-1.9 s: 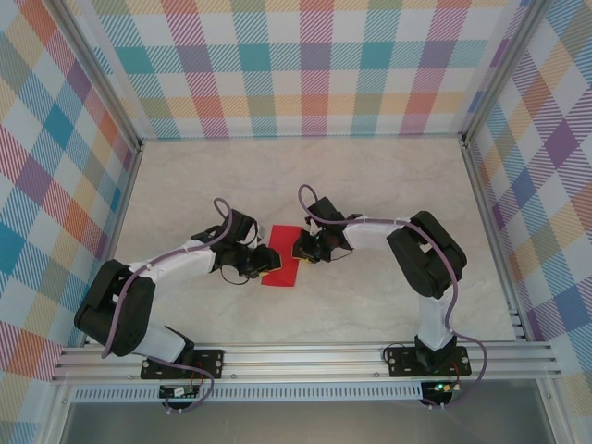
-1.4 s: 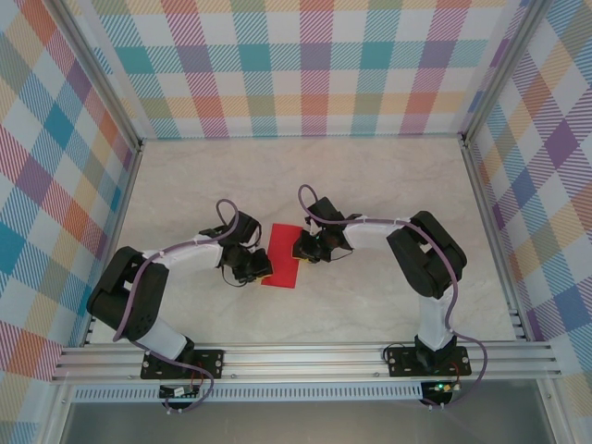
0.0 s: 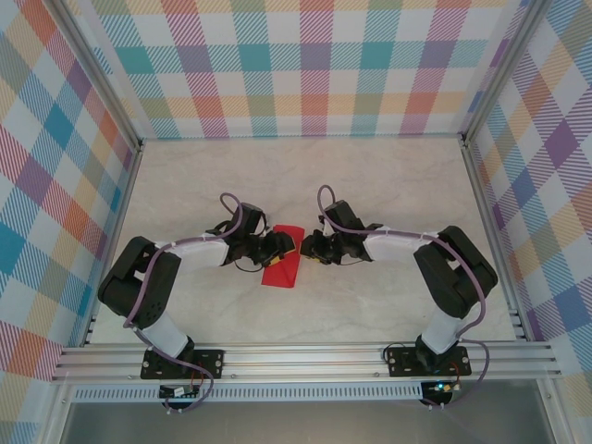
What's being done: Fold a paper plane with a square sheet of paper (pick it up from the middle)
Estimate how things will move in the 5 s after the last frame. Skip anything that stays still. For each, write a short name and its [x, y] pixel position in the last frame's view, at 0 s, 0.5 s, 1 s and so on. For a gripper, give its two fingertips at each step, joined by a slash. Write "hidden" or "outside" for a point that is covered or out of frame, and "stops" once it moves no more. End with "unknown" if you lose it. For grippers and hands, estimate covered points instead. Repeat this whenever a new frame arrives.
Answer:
robot's left gripper: [283, 256]/[294, 248] [284, 255]/[292, 249] [283, 255]/[292, 249] [284, 254]/[292, 248] [286, 258]/[292, 253] [286, 263]/[292, 259] [285, 263]/[291, 260] [284, 264]/[289, 260] [283, 265]/[288, 262] stops
robot's right gripper: [300, 253]/[306, 256] [298, 253]/[304, 255] [299, 257]/[302, 258] [298, 256]/[298, 256] [296, 258]/[297, 258] [296, 258]/[296, 258] [295, 258]/[296, 259] [295, 258]/[296, 258] [295, 258]/[296, 259] [300, 249]/[302, 249] [291, 271]/[292, 271]

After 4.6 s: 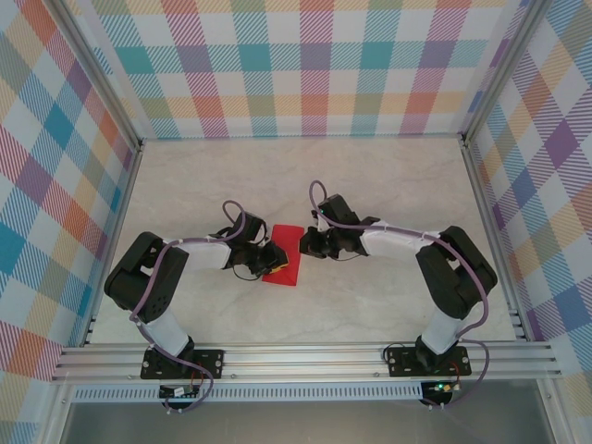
robot's left gripper: [283, 265]/[287, 263] [283, 265]/[286, 264] [283, 266]/[285, 264] [283, 266]/[285, 264] [283, 266]/[285, 264] [283, 266]/[285, 264] [283, 266]/[285, 264] [283, 266]/[285, 264] [283, 266]/[285, 264] [281, 264]/[284, 262] [270, 253]/[273, 252]
robot's right gripper: [300, 251]/[301, 251] [290, 274]/[291, 275] [292, 279]/[293, 280] [292, 281]/[292, 281] [290, 282]/[291, 282] [292, 285]/[293, 285] [294, 287]/[295, 287] [294, 279]/[295, 279] stops

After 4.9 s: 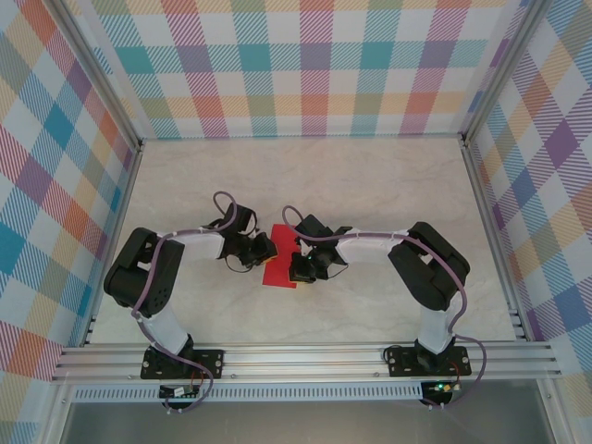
robot's left gripper: [273, 256]/[276, 254] [264, 244]/[267, 242] [277, 254]/[279, 253] [278, 260]/[278, 260] [277, 260]/[278, 259] [276, 260]/[277, 260] [276, 260]/[277, 260] [276, 261]/[278, 260] [276, 251]/[281, 247] [272, 259]/[281, 252] [283, 256]/[285, 255]
robot's right gripper: [293, 281]/[294, 281] [293, 281]/[294, 281] [292, 279]/[293, 279] [284, 269]/[285, 269] [285, 274]/[286, 274] [290, 282]/[292, 282] [296, 287]/[297, 287] [301, 283]/[302, 283] [296, 261]/[298, 261] [298, 258]/[300, 258] [298, 257]/[301, 257]

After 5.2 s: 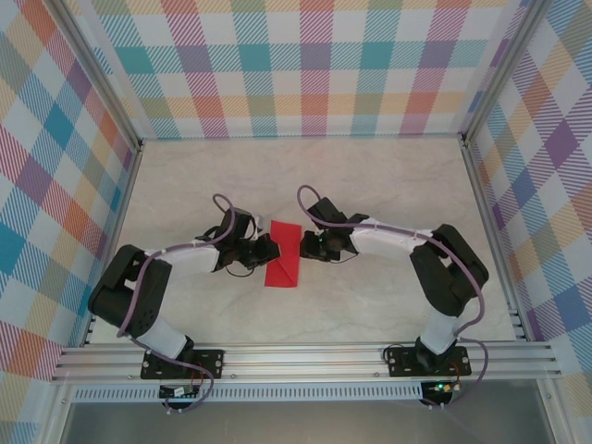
red paper sheet: [284, 254] [247, 246] [228, 242] [246, 243] [268, 244] [272, 244] [273, 245] [276, 246] [278, 246] [279, 246] [284, 249]
robot's left gripper: [280, 255]/[281, 254] [252, 230]/[252, 230] [238, 233]/[239, 233] [266, 248]/[268, 248] [278, 243]/[294, 244] [255, 233]/[275, 226] [246, 262]/[263, 250] [256, 266]/[270, 256] [264, 269]/[279, 259] [261, 261]/[274, 252] [272, 249]/[279, 244]
robot's right gripper: [303, 253]/[310, 254] [325, 231]/[352, 236] [341, 237]/[374, 246] [354, 239]/[386, 251] [355, 239]/[386, 253] [316, 242]/[342, 252] [290, 245]/[312, 257] [289, 244]/[312, 256] [291, 247]/[309, 258] [287, 260]/[294, 264] [303, 271]/[303, 271]

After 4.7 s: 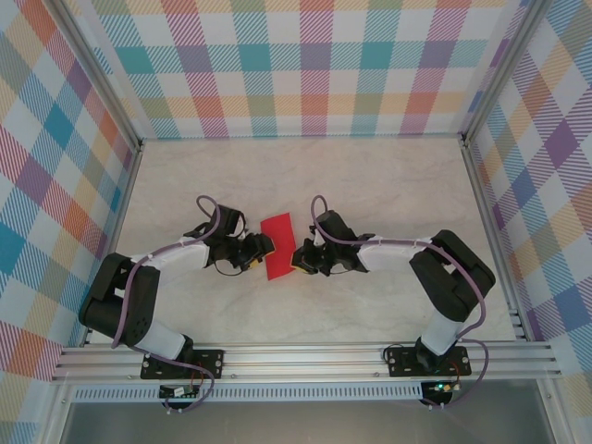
robot's left gripper: [262, 259]/[274, 251] [276, 249]/[281, 244] [277, 255]/[281, 251] [278, 256]/[281, 253] [279, 254]/[282, 252] [279, 253]/[284, 250] stops
robot's right gripper: [292, 264]/[293, 265] [307, 272]/[307, 272] [302, 266]/[307, 268] [305, 268]/[308, 270] [300, 263]/[300, 263] [290, 255]/[291, 256] [290, 259]/[291, 260] [287, 259]/[288, 259] stops

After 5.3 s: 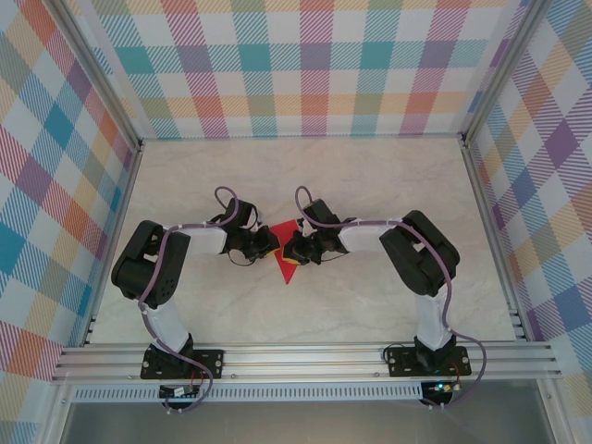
robot's right gripper: [283, 259]/[284, 259] [282, 259]/[284, 260] [279, 257]/[285, 260] [282, 258]/[285, 260] [284, 260]/[284, 260] [284, 260]/[284, 260] [284, 260]/[284, 260] [284, 260]/[284, 260] [288, 265]/[288, 265] [288, 271]/[288, 272] [289, 273]/[289, 273]

